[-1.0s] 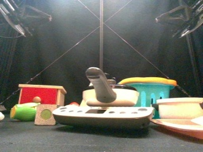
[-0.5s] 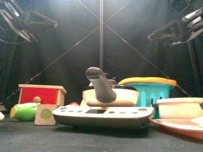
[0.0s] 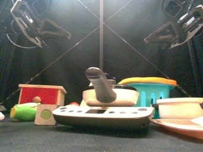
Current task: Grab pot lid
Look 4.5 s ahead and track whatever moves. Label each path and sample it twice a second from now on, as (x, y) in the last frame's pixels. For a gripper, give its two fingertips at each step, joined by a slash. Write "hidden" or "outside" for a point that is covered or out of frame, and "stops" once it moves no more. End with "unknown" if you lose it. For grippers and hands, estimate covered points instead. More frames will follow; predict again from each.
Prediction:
left gripper: (70, 35)/(69, 38) (96, 54)/(96, 60) (104, 68)/(103, 73) (86, 61)/(89, 70) (75, 57)/(78, 67) (63, 49)/(66, 60) (55, 45)/(59, 56) (53, 44)/(57, 56) stops
right gripper: (145, 40)/(146, 42) (147, 46)/(148, 48) (146, 54)/(147, 56) (126, 69)/(128, 71) (113, 76)/(116, 78) (106, 77)/(112, 81) (104, 76)/(110, 81) (104, 77)/(110, 82) (105, 79)/(111, 82) (106, 81)/(111, 83)

